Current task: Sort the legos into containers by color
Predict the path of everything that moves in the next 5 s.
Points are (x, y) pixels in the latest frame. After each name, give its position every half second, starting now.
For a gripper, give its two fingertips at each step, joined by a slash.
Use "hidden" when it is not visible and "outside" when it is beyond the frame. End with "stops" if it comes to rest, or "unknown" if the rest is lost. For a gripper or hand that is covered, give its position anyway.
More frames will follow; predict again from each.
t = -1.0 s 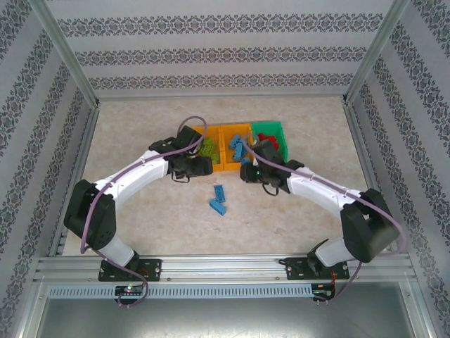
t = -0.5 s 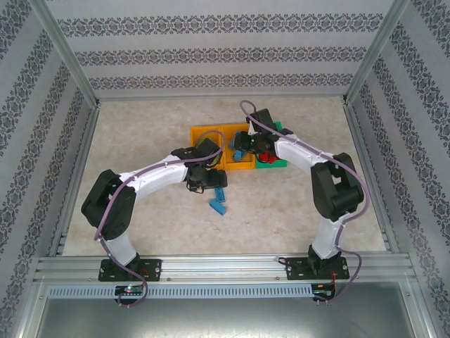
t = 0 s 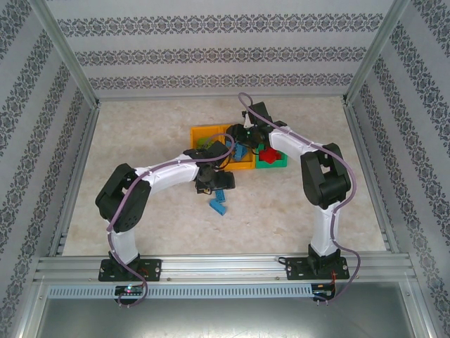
blue lego brick: (219, 193) (219, 193) (221, 192) (229, 174) (229, 155) (230, 144) stops
blue lego brick: (217, 206) (217, 206) (217, 206) (217, 206) (217, 206) (217, 206) (217, 206) hidden (218, 196) (238, 132) (241, 139)
robot's left gripper: (209, 189)/(229, 187) (213, 193)/(230, 191) (219, 193)/(226, 192) (226, 174)/(233, 174) (228, 134)/(235, 134) (224, 138)/(235, 137) (211, 142)/(235, 140) (178, 161)/(202, 155) (158, 172)/(181, 162) (156, 174)/(179, 165) (154, 176)/(177, 168)
robot's right gripper: (228, 137)/(239, 141) (239, 136)/(254, 141) (268, 149)/(284, 157) (271, 167)/(287, 174) (258, 176)/(274, 180) (229, 201)/(246, 198) (221, 207)/(238, 203) (209, 212)/(224, 204) (216, 202)/(222, 199) (235, 135)/(240, 135) (237, 136)/(244, 136)

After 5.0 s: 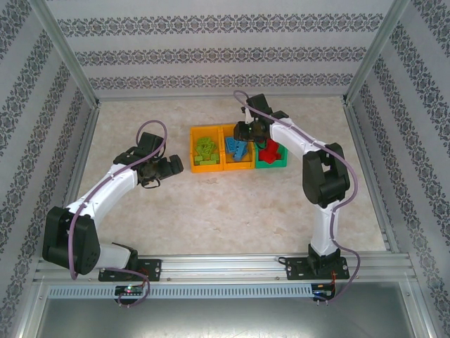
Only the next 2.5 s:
robot's left gripper: (154, 176)/(177, 168) (149, 176)/(173, 168) (120, 168)/(147, 164) (129, 164)/(154, 164) stops
robot's right gripper: (237, 136)/(244, 136) (238, 139)/(257, 139) (291, 158)/(315, 159) (297, 153)/(321, 156) stops

